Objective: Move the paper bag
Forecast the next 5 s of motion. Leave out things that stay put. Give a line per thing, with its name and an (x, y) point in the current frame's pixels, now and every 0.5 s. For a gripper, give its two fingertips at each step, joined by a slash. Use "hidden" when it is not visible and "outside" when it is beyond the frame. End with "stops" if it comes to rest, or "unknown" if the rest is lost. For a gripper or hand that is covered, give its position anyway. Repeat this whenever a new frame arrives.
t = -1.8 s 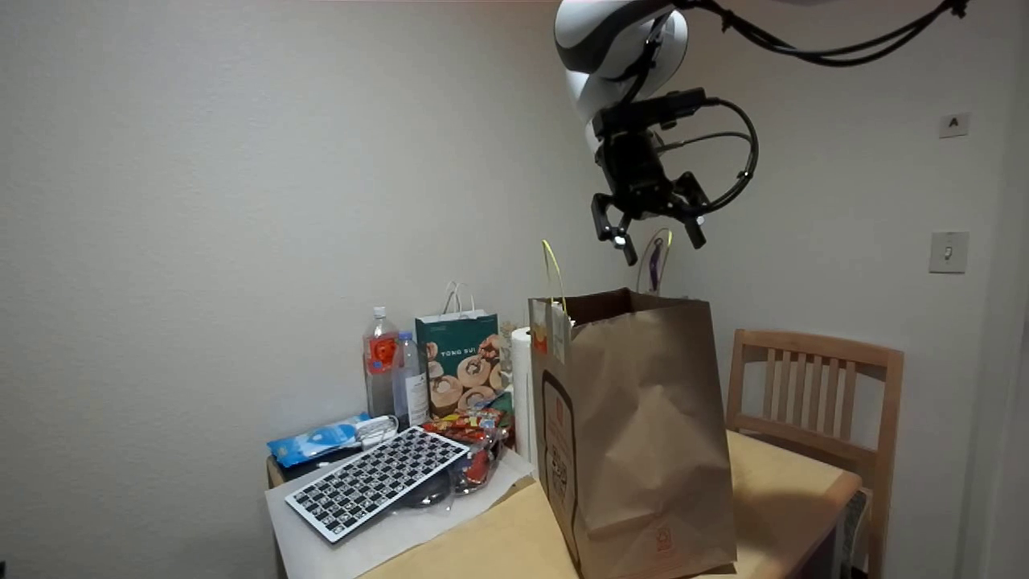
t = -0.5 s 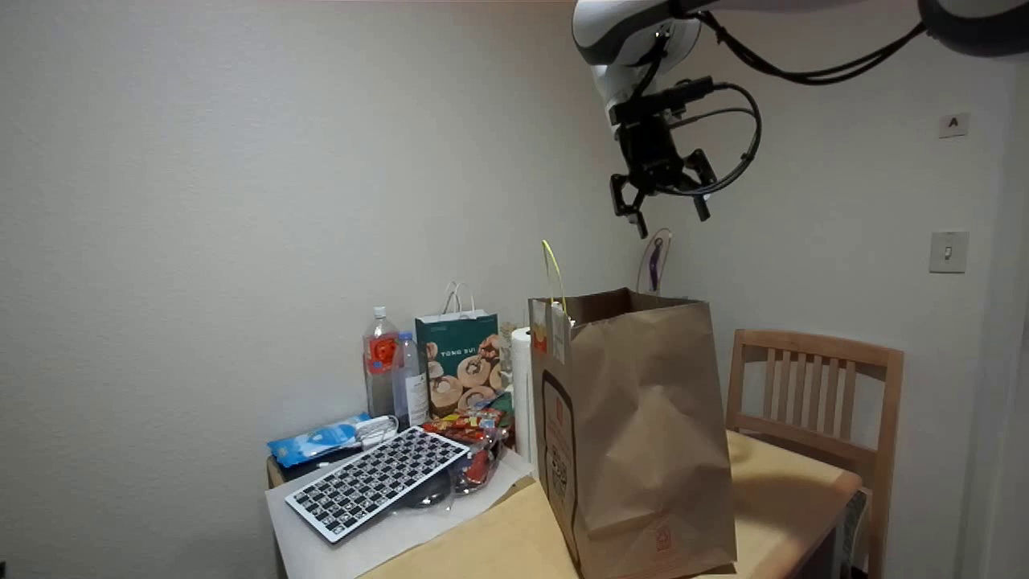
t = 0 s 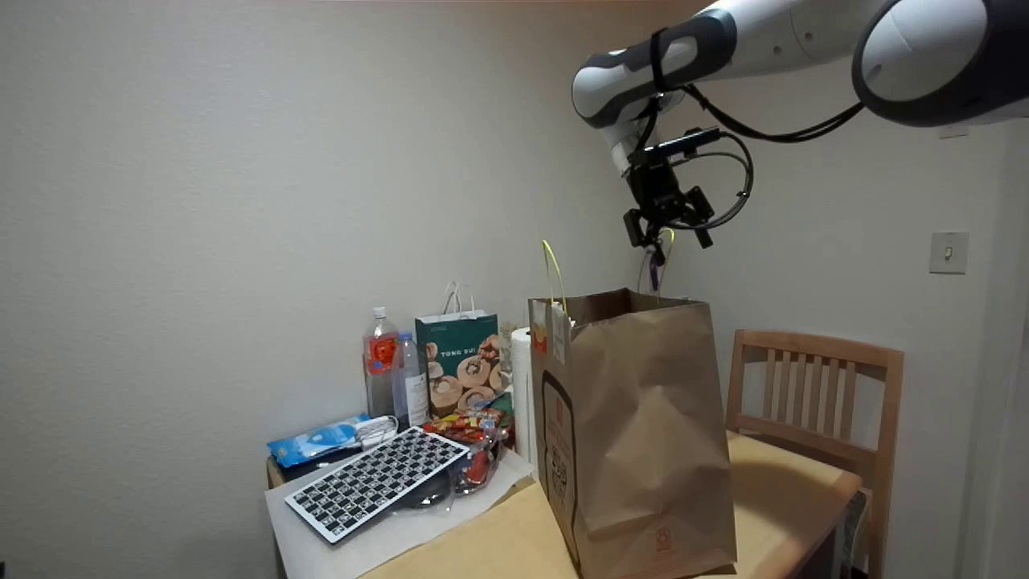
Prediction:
brown paper bag: (633, 434) (633, 434) (633, 433) (632, 432) (632, 432) (629, 431) (625, 428) (622, 426) (619, 421) (619, 416) (629, 409)
gripper: (708, 247)/(666, 264) (702, 251)/(664, 267) (696, 264)/(678, 272) (682, 259)/(682, 259) (667, 263)/(664, 264) (666, 258)/(664, 260) (654, 238)/(652, 240) (653, 245)/(651, 246) (653, 237)/(652, 239) (654, 232)/(653, 238) (709, 204)/(694, 222)

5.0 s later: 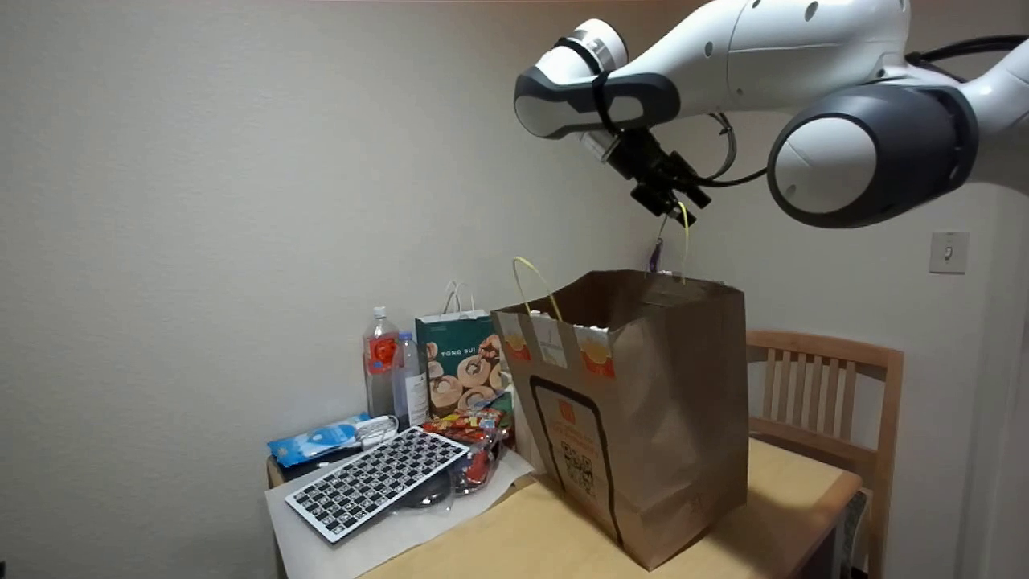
brown paper bag: (629, 409) (692, 434) (715, 448) (729, 456) (734, 456) (743, 458) (752, 460) stops
gripper: (709, 204)/(694, 222) (754, 172)/(716, 198) (760, 233)/(736, 247) (745, 247)/(744, 248) (692, 265)/(689, 266) (620, 271)/(594, 277) (614, 265)/(572, 273) stops

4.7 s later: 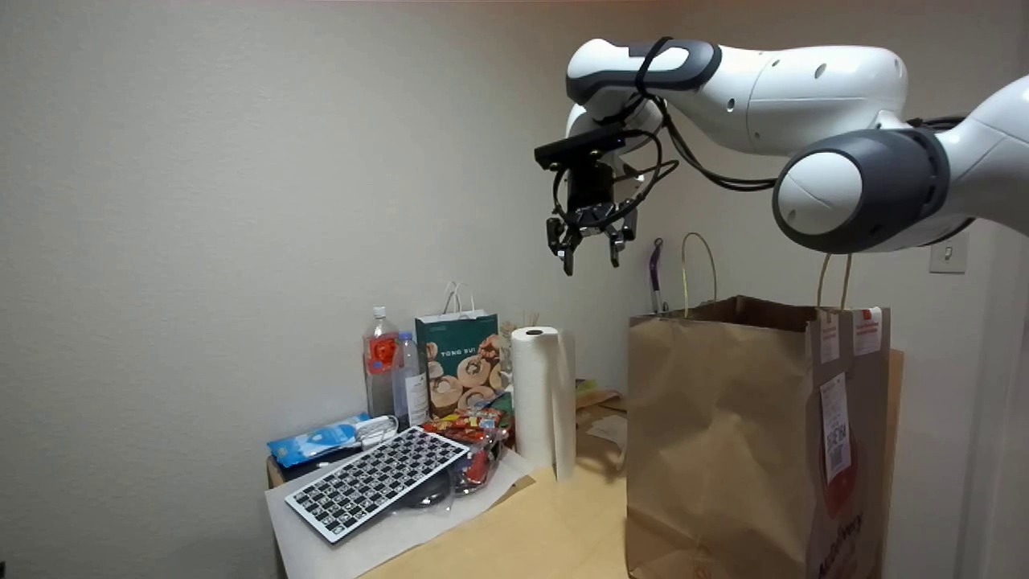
gripper: (614, 265)/(572, 274) (610, 257)/(553, 270) (609, 258)/(553, 272) (608, 219)/(558, 239) (617, 208)/(567, 232) (632, 204)/(584, 231) (641, 207)/(596, 235) (677, 183)/(640, 219) (688, 208)/(645, 240) (694, 219)/(651, 251) (688, 233)/(646, 265)

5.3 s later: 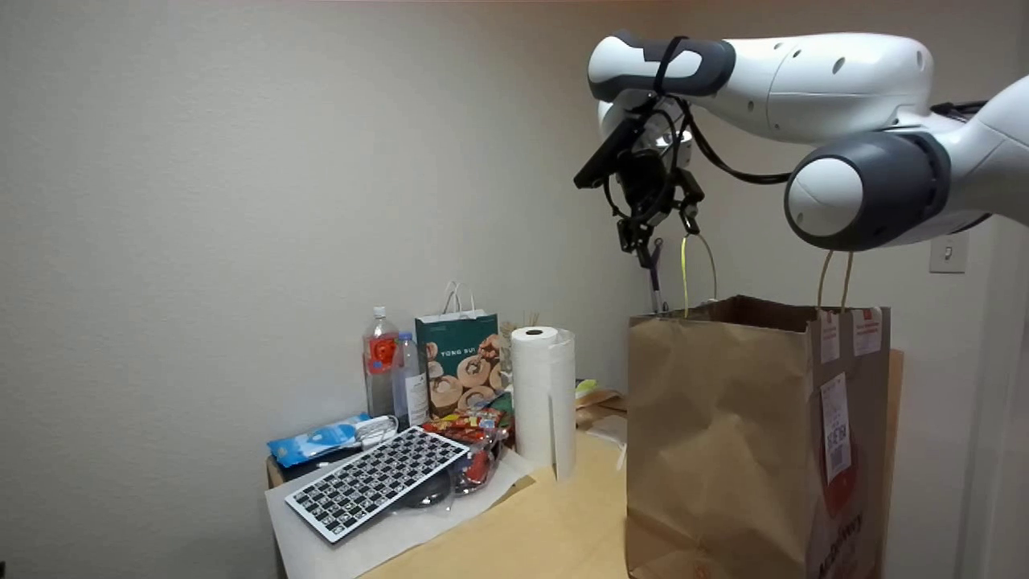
brown paper bag: (757, 462) (757, 462) (756, 462) (755, 461) (750, 454) (745, 446) (710, 438) (673, 429) (661, 426) (664, 426) (642, 425)
gripper: (692, 235)/(651, 267) (704, 238)/(664, 272) (696, 263)/(665, 289) (677, 260)/(665, 268) (677, 248)/(675, 249) (662, 240)/(660, 241) (638, 228)/(636, 229) (617, 237)/(616, 238) (614, 240)/(613, 241) (575, 243)/(574, 244) (539, 239)/(538, 240)

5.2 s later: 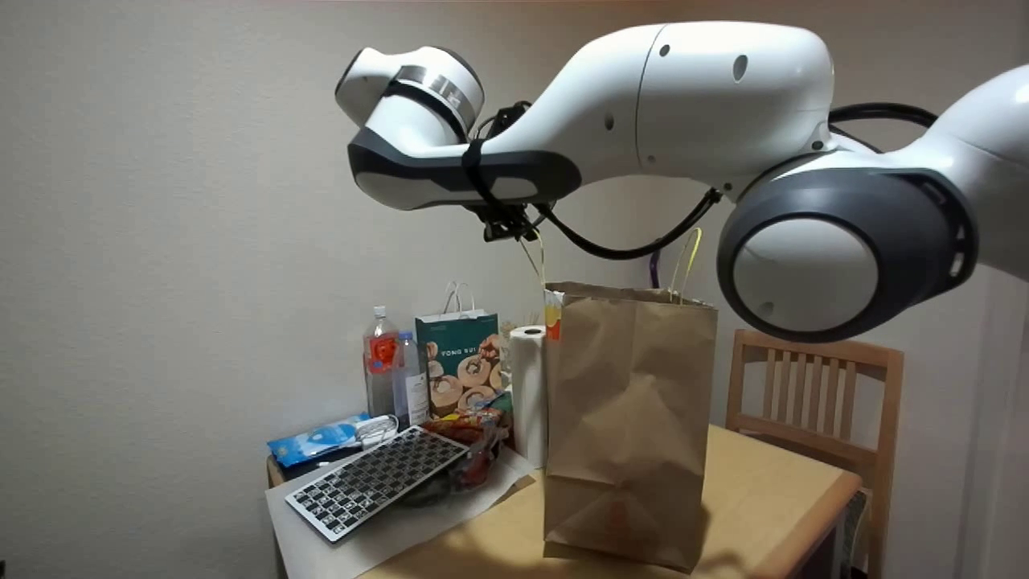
brown paper bag: (627, 425) (631, 425) (620, 426) (600, 427) (616, 425) (613, 426) (601, 429) stops
gripper: (536, 235)/(536, 236) (547, 232)/(547, 233) (523, 243)/(523, 245) (514, 255)/(514, 256) (543, 246)/(543, 247) (561, 229)/(563, 231) (557, 228)/(563, 242) (550, 181)/(545, 215) (553, 132)/(535, 176) stops

